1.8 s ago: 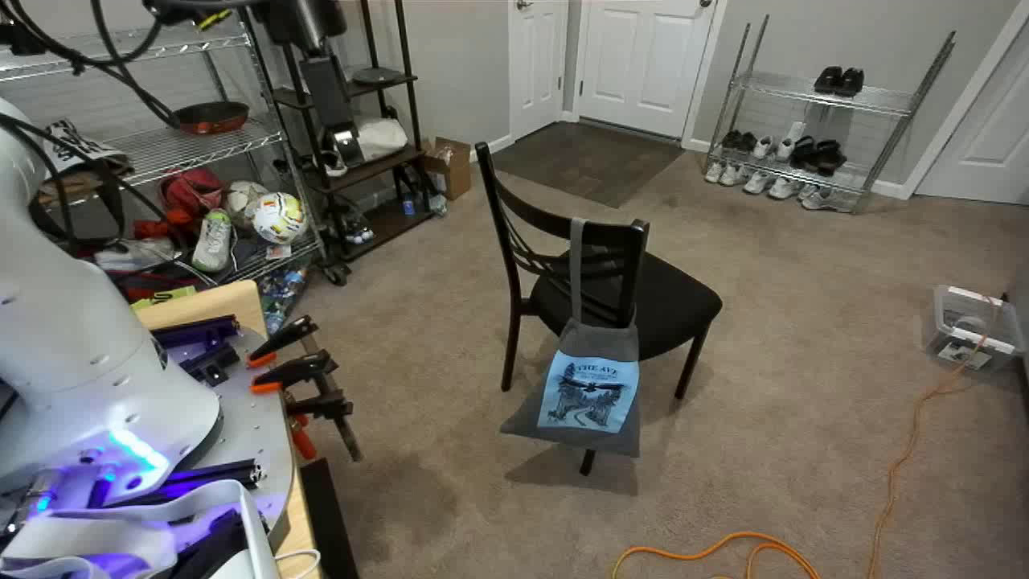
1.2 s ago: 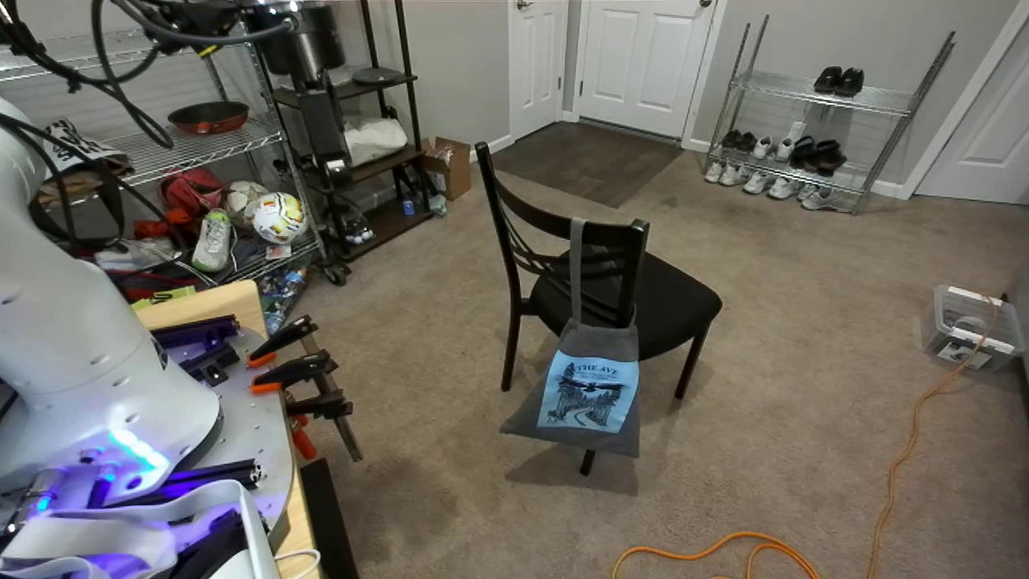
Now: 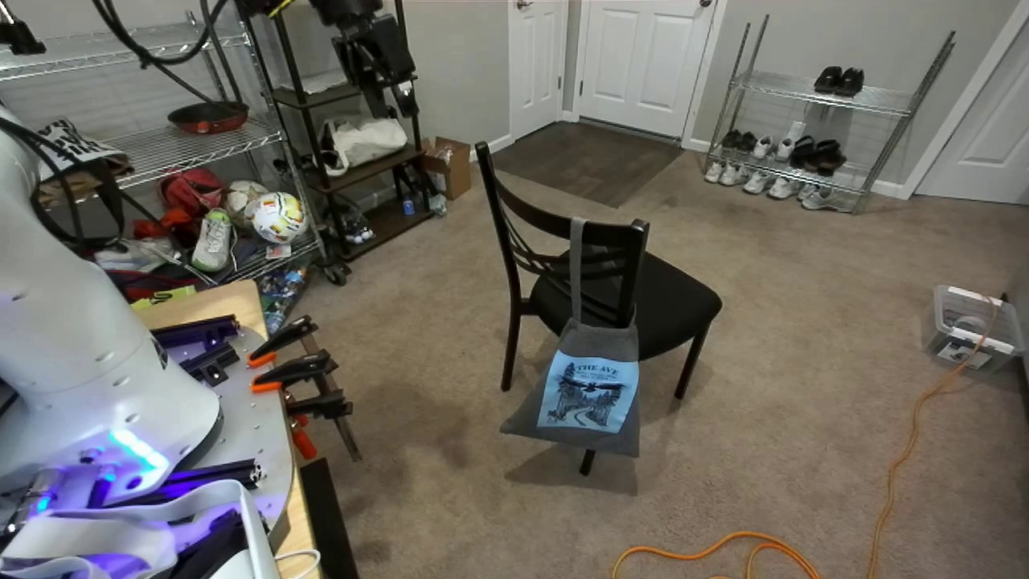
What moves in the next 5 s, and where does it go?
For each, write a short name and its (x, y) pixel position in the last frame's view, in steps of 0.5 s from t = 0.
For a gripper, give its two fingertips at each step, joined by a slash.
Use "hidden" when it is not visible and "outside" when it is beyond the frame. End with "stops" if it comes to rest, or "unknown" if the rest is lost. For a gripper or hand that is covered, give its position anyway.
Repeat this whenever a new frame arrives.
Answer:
gripper: (410, 115)/(384, 117) (401, 90)/(371, 101) (402, 90)/(371, 100) (448, 95)/(408, 109) (509, 130)/(461, 147) (526, 126)/(484, 154) (528, 125)/(487, 154) (529, 125)/(487, 155) (530, 159)/(489, 188) (531, 187)/(491, 216) (538, 192)/(503, 226)

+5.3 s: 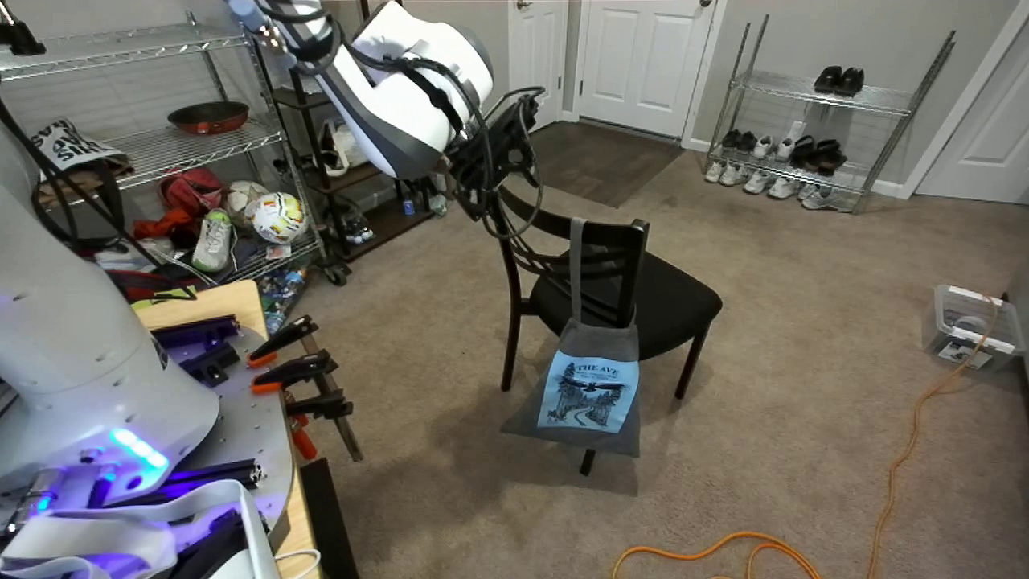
gripper: (533, 188)/(500, 222) (535, 196)/(500, 229) (557, 197)/(522, 232) (563, 203)/(528, 239) (565, 213)/(529, 245) (582, 218)/(548, 252) (584, 237)/(551, 267) (579, 240)/(545, 265) (579, 236)/(547, 264) (540, 231)/(524, 267) (531, 232)/(520, 271)

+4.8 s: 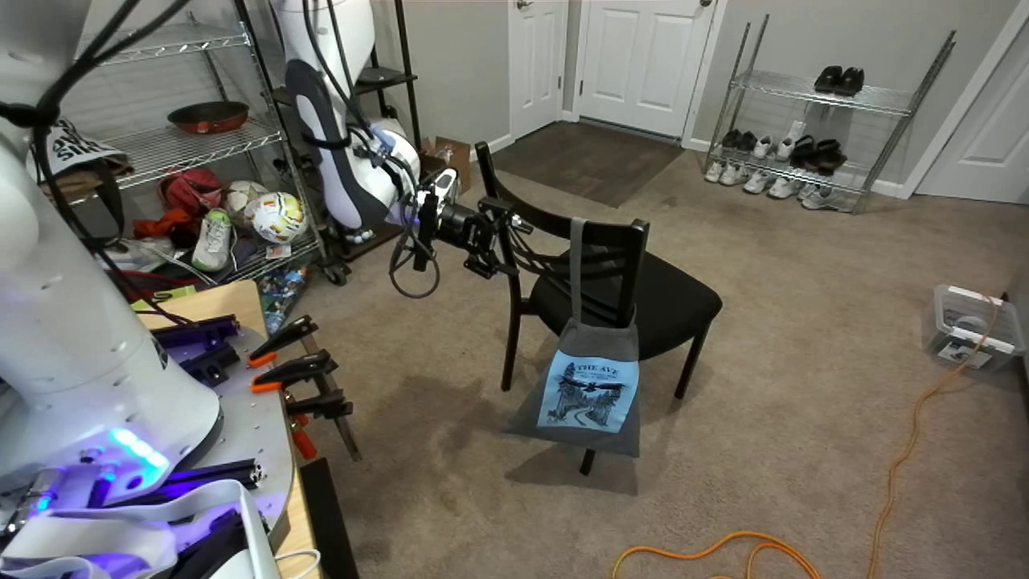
gripper: (531, 232)/(519, 271) (532, 226)/(526, 267) (537, 212)/(539, 257) (542, 220)/(544, 264) (542, 219)/(544, 263) (554, 229)/(558, 272) (556, 227)/(568, 267) (547, 218)/(567, 254) (554, 223)/(569, 260) (558, 223)/(575, 259) (563, 220)/(583, 255)

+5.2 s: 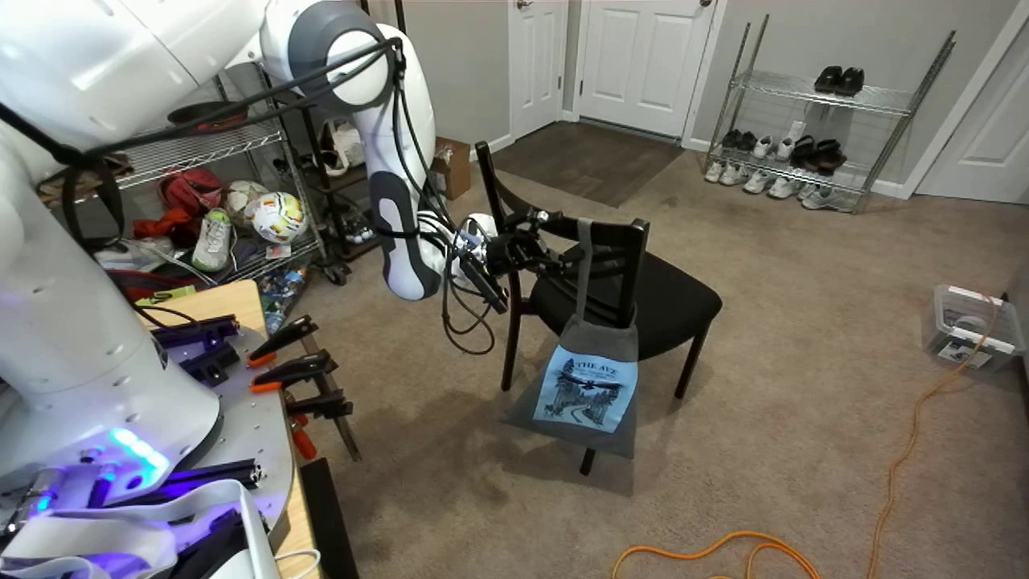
gripper: (562, 217)/(583, 251) (544, 204)/(566, 236) (534, 195)/(558, 225) (545, 204)/(568, 235) (551, 208)/(573, 240) (552, 209)/(574, 241) (559, 210)/(576, 242) (563, 215)/(574, 248) (563, 230)/(571, 263) stops

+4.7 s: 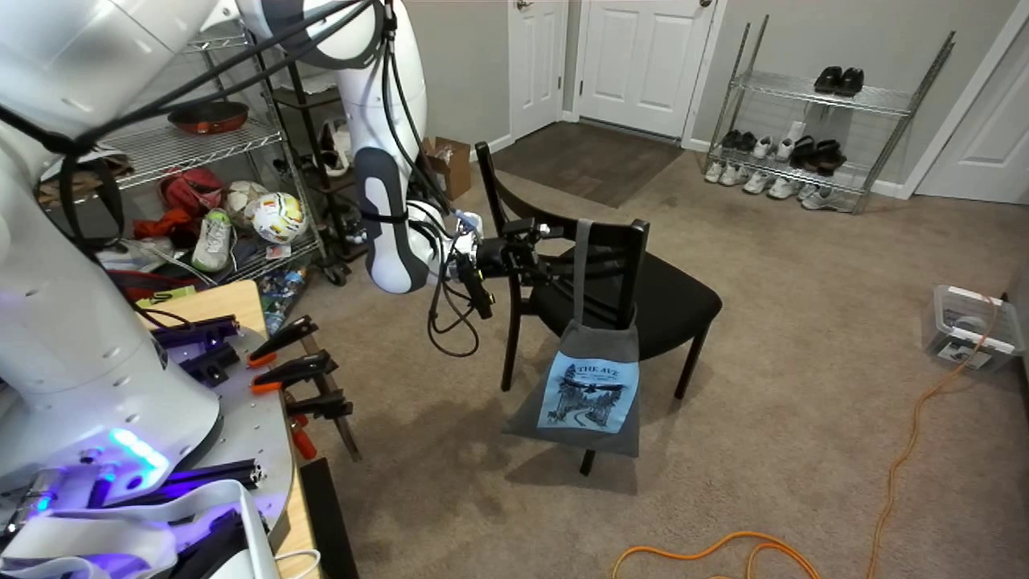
gripper: (564, 233)/(572, 267) (563, 229)/(572, 263) (567, 228)/(577, 261) (566, 226)/(576, 259) (565, 215)/(575, 248) (575, 222)/(584, 256) (583, 227)/(592, 261) (579, 221)/(588, 254) (584, 211)/(593, 244) (596, 222)/(604, 255) (600, 233)/(608, 268)

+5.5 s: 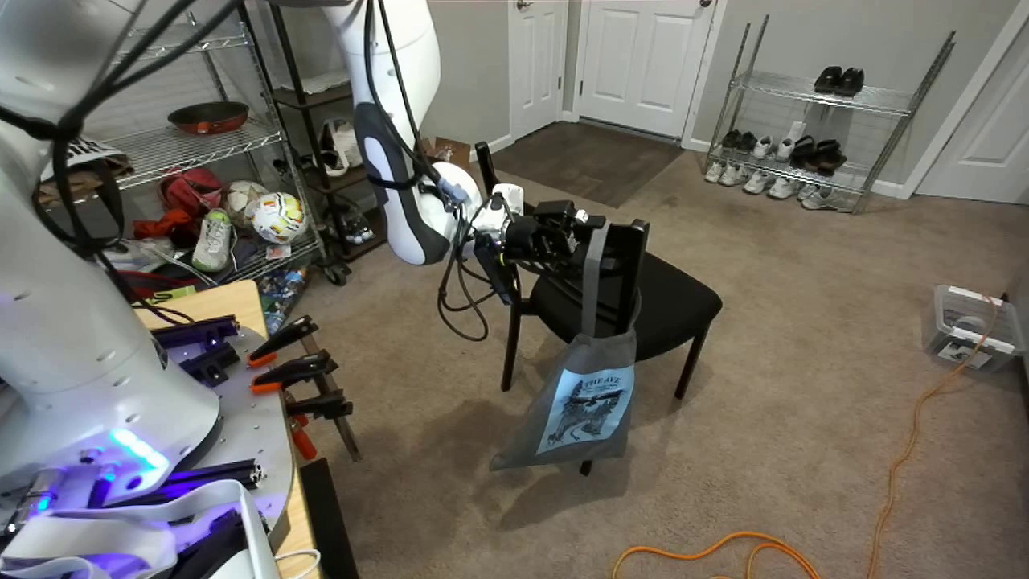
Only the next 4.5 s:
grey tote bag with blue print: (582, 391) (589, 391) (594, 387) (594, 379) (603, 378) (617, 409) (583, 406) (544, 374) (529, 377) (503, 360)
gripper: (604, 223)/(614, 261) (618, 211)/(630, 252) (634, 202)/(645, 247) (654, 170)/(660, 222) (676, 150)/(678, 207) (687, 169)/(687, 229) (629, 173)/(634, 230) (574, 162)/(586, 217) (526, 150)/(543, 200) (503, 138)/(521, 186)

